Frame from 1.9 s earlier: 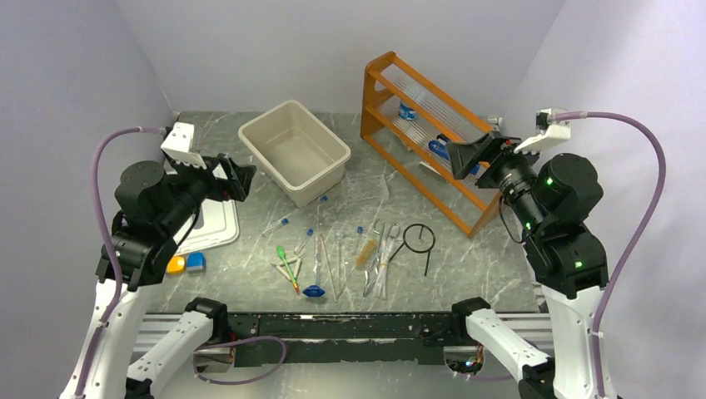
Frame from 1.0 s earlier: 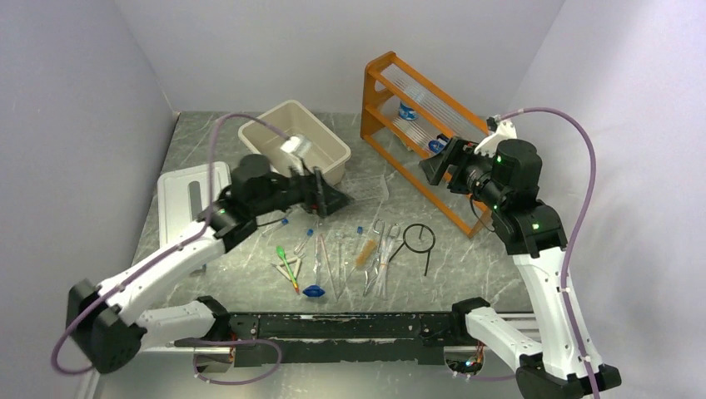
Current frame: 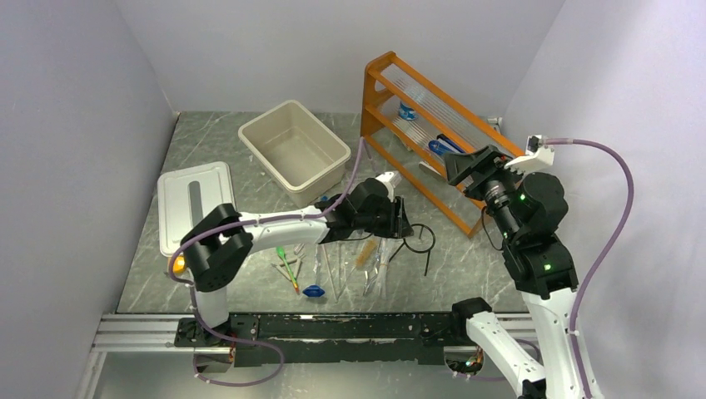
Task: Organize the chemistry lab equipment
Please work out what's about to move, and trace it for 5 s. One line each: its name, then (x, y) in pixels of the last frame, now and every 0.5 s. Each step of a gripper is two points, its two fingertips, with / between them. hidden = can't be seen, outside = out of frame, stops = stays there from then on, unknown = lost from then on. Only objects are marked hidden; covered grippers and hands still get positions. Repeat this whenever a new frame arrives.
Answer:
black wire tripod stand: (416, 246) (417, 247) (419, 237) (370, 168) (315, 129) (304, 133) (299, 138) (292, 141) stops
bundle of clear plastic pipettes: (383, 266) (383, 266) (367, 259) stops
robot's left gripper: (403, 232)/(414, 234) (415, 237)/(415, 237) (423, 232)/(424, 232) (380, 162)/(381, 162) (306, 111)/(307, 111) (303, 124)/(303, 124) (295, 132)/(298, 129) (271, 127)/(286, 117) (257, 123)/(279, 117) (274, 144)/(287, 143) (283, 145)/(291, 144)
robot's right gripper: (446, 152)/(468, 162) (444, 152)/(465, 162) (445, 150)/(466, 160) (440, 144)/(460, 152) (425, 138)/(443, 145) (423, 138)/(439, 145) (424, 141)/(440, 149) (423, 143)/(439, 152) (410, 148)/(426, 154) (377, 169)/(393, 172) (373, 173)/(389, 176)

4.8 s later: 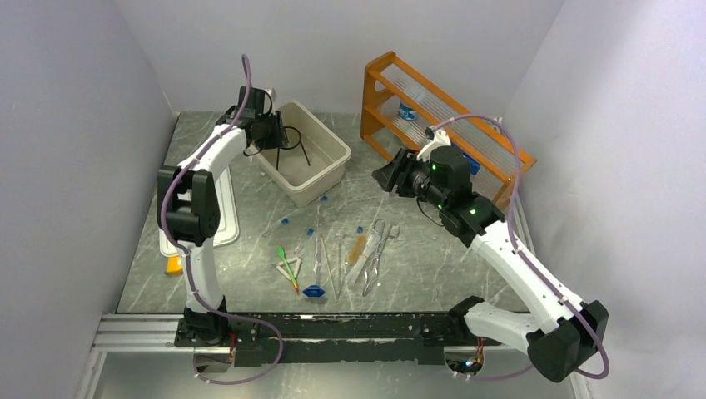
bundle of clear plastic pipettes: (362, 259) (362, 259) (362, 259) (362, 259) (362, 259) (366, 251) (358, 219) (339, 179) (327, 179) (318, 159) (297, 154)
robot's left gripper: (280, 147)/(289, 146) (285, 139)/(294, 138) (270, 113)/(292, 111) (290, 149)/(310, 151) (291, 180)/(311, 181) (298, 185)/(316, 187) (316, 188)/(331, 191) (332, 190)/(336, 199) (335, 192)/(338, 199) (331, 183)/(333, 185) (289, 140)/(294, 138)
robot's right gripper: (374, 173)/(390, 175) (373, 174)/(389, 176) (366, 190)/(385, 192) (364, 242)/(376, 244) (363, 252)/(373, 255) (367, 248)/(369, 249) (361, 211)/(363, 211) (339, 174)/(341, 174) (327, 176)/(330, 176) (330, 163)/(342, 165) (360, 173)/(374, 178)

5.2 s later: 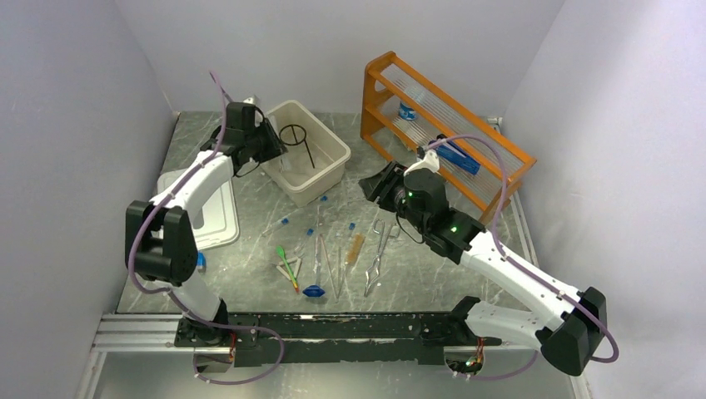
metal crucible tongs: (378, 255) (378, 255) (378, 255) (378, 255) (378, 255) (378, 252) (377, 222) (330, 149) (286, 140) (276, 149) (277, 156)
robot's left gripper: (281, 153)/(287, 150) (273, 156)/(284, 150) (266, 149)/(286, 141) (251, 156)/(278, 155) (257, 166)/(284, 167) (256, 167)/(282, 168) (267, 168)/(290, 168) (229, 149)/(258, 144) (201, 151)/(235, 141) stops
robot's right gripper: (362, 181)/(375, 186) (361, 182)/(375, 188) (360, 199)/(379, 203) (374, 236)/(392, 240) (373, 252)/(387, 256) (378, 249)/(382, 251) (377, 222)/(380, 223) (327, 148)/(331, 148) (280, 135)/(283, 134) (275, 157)/(278, 155) (281, 167)/(284, 165)

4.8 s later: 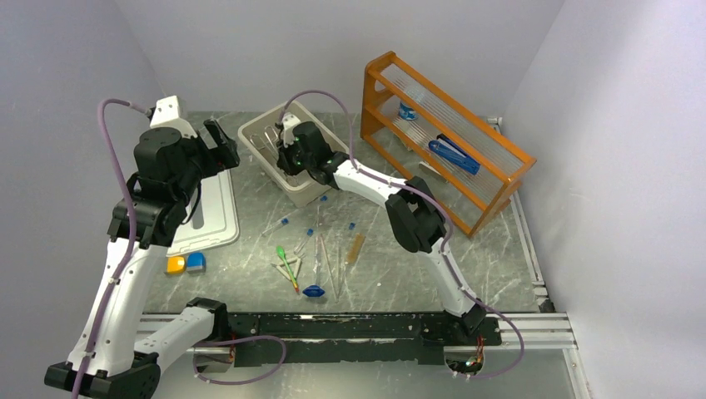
wire test tube holder: (341, 262) (341, 262) (341, 262) (341, 262) (341, 262) (341, 262) (341, 262) (340, 262) (333, 229) (324, 187) (317, 176)
robot's left gripper: (198, 151)/(233, 142) (199, 152)/(234, 142) (199, 153)/(234, 144) (205, 158)/(240, 150) (246, 184)/(274, 182) (252, 182)/(279, 180) (253, 181)/(280, 179) (253, 181)/(280, 179) (259, 181)/(284, 178) (292, 182)/(306, 189) (316, 191)/(322, 195)
robot's right gripper: (279, 164)/(282, 162) (281, 169)/(283, 167) (276, 164)/(283, 160) (280, 139)/(292, 134) (333, 201)/(344, 200) (334, 244)/(340, 244) (335, 252)/(340, 252) (336, 249)/(338, 249) (325, 222)/(327, 222) (319, 172)/(321, 172) (307, 172)/(308, 172)

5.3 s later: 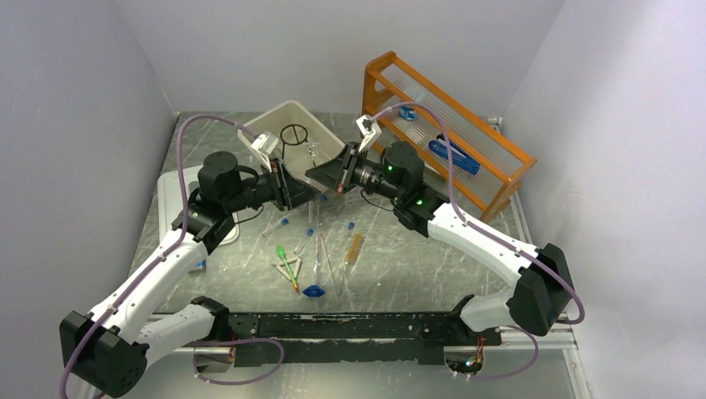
wire test tube holder: (313, 177) (299, 163) (281, 160) (285, 168) stops
robot's left gripper: (317, 190)/(319, 191) (308, 175)/(308, 175) (286, 148)/(287, 148) (287, 164)/(287, 164) (288, 170)/(288, 170) (286, 174)/(287, 172) (283, 174)/(286, 171) (277, 141)/(283, 137) (250, 158)/(270, 151) (249, 171)/(276, 164) (249, 169)/(275, 163)
robot's right gripper: (307, 172)/(308, 172) (316, 164)/(328, 164) (338, 173)/(353, 175) (347, 176)/(363, 177) (348, 179)/(364, 180) (348, 179)/(365, 180) (349, 183)/(365, 184) (334, 221)/(352, 219) (323, 258)/(335, 254) (326, 263)/(331, 262) (329, 251)/(329, 251)

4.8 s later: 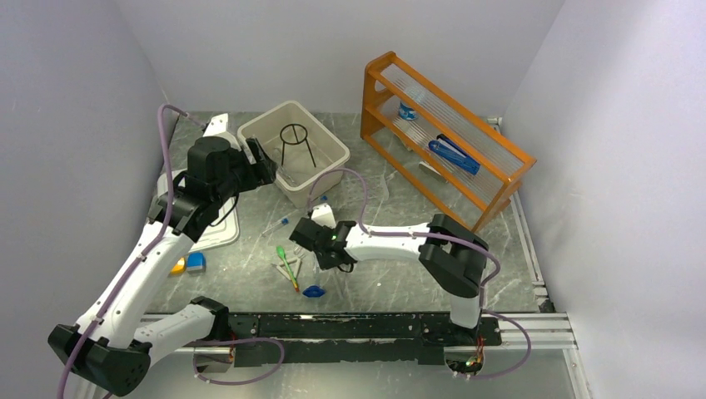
thin white rod: (328, 265) (329, 222) (332, 179) (327, 179) (322, 172) (283, 161) (283, 168) (288, 173) stops
robot's left gripper: (248, 170)/(275, 164) (261, 164)/(288, 159) (317, 180)/(328, 182) (332, 183)/(334, 184) (329, 178)/(329, 178) (295, 143)/(296, 143) (282, 161)/(282, 161) (284, 163)/(285, 162) (282, 161)/(288, 157) (266, 145)/(280, 139) (247, 161)/(277, 156)
robot's right gripper: (330, 260)/(330, 260) (329, 222)/(329, 222) (334, 173)/(334, 173) (327, 172)/(327, 172) (328, 170)/(339, 170) (344, 170)/(357, 170) (346, 181)/(359, 182) (346, 184)/(359, 185) (346, 190)/(359, 191) (332, 218)/(348, 219) (307, 250)/(327, 250)

